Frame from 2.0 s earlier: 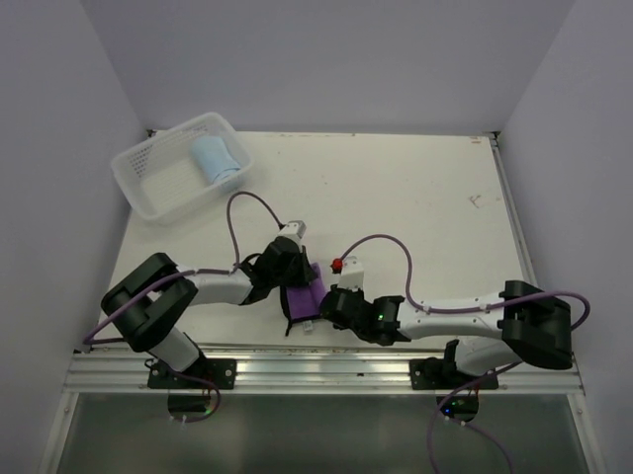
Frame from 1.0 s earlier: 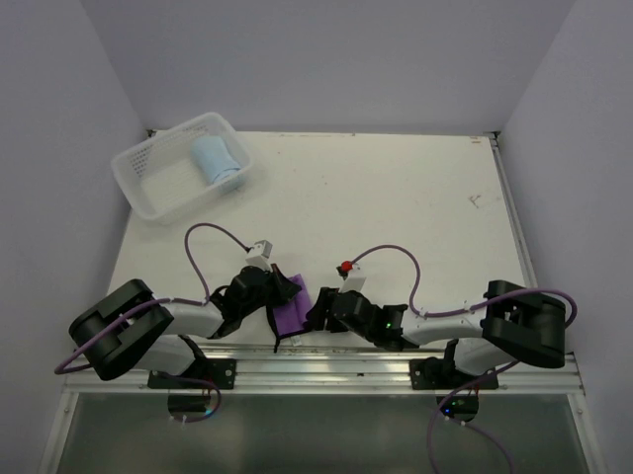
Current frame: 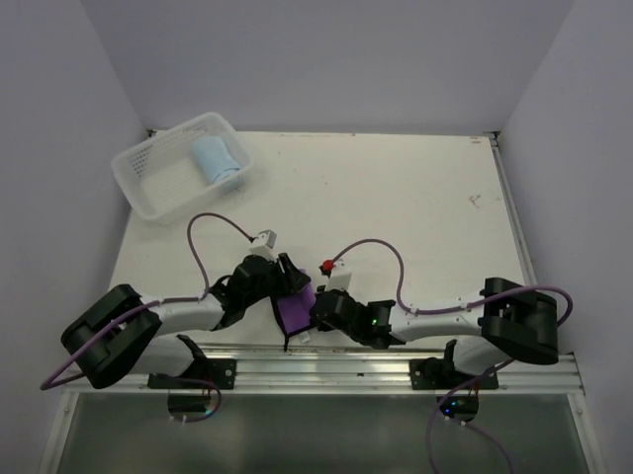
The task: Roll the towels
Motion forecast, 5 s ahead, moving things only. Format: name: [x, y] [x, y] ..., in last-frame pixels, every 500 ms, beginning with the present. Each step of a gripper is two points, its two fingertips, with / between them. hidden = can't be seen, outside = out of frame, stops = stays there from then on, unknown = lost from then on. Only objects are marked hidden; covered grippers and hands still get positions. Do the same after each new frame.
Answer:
purple towel: [296, 303] [305, 302] [307, 305] [302, 308] [299, 313] [300, 316] [301, 317] [301, 317] [297, 319] [294, 320] [290, 321]
robot's left gripper: [296, 279]/[309, 277] [309, 267]/[328, 266] [307, 277]/[326, 277] [305, 268]/[323, 268] [308, 288]/[324, 287] [301, 297]/[317, 297] [298, 295]/[313, 294] [298, 293]/[312, 293] [292, 293]/[306, 293] stops
robot's right gripper: [313, 311]/[313, 311] [329, 312]/[330, 312] [321, 320]/[321, 320] [317, 319]/[317, 319] [315, 322]/[315, 322] [314, 325]/[316, 321] [310, 333]/[318, 321] [310, 346]/[321, 334] [324, 309]/[328, 308] [312, 312]/[320, 312] [303, 324]/[314, 323]

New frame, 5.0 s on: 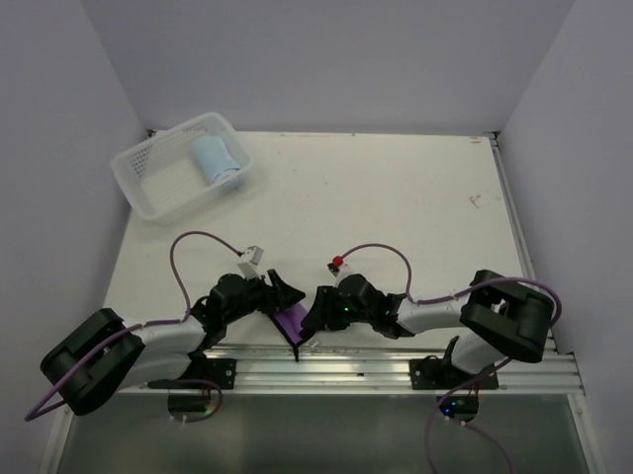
purple towel: [290, 321] [280, 321] [279, 317] [286, 311] [292, 310] [296, 310] [296, 315] [296, 315] [297, 315] [299, 309] [288, 292]
robot's left gripper: [289, 293]/[303, 293] [279, 291]/[295, 289] [276, 275]/[296, 271] [266, 280]/[290, 275] [268, 286]/[293, 282] [270, 289]/[295, 285] [271, 306]/[295, 304] [277, 304]/[300, 303] [283, 306]/[294, 306] [289, 295]/[298, 296] [279, 278]/[285, 279]
robot's right gripper: [302, 325]/[313, 324] [293, 328]/[295, 327] [298, 330]/[298, 330] [303, 331]/[304, 331] [303, 323]/[303, 322] [309, 322]/[309, 322] [302, 329]/[302, 329] [301, 330]/[301, 330] [298, 332]/[300, 328] [312, 337]/[326, 323] [336, 324]/[358, 311]

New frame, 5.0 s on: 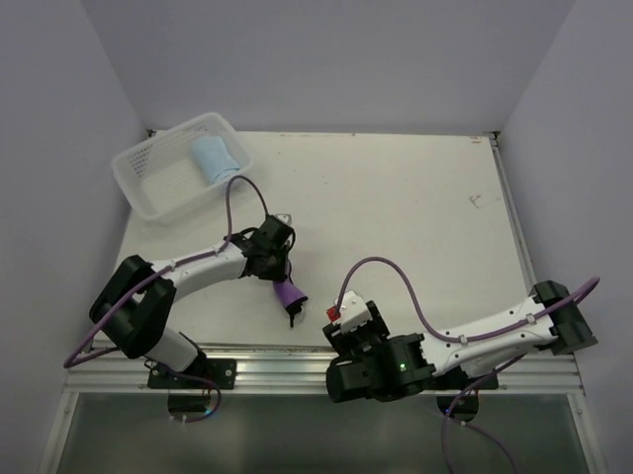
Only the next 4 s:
purple towel: [287, 290] [253, 227] [215, 158] [202, 157] [195, 176] [194, 180] [194, 181] [191, 179] [189, 178]
robot's left gripper: [278, 276]/[285, 277] [259, 222]/[265, 222] [205, 135]/[211, 133] [159, 148]/[165, 146] [183, 175]/[188, 174] [188, 175]/[197, 172] [182, 182]/[200, 177] [175, 174]/[199, 167] [165, 171]/[194, 161]
robot's right gripper: [337, 324]/[359, 310] [361, 290]/[385, 281] [374, 277]/[400, 268] [382, 274]/[409, 268] [381, 270]/[407, 265] [378, 267]/[404, 262] [377, 267]/[403, 262] [373, 259]/[399, 255] [374, 238]/[402, 238]

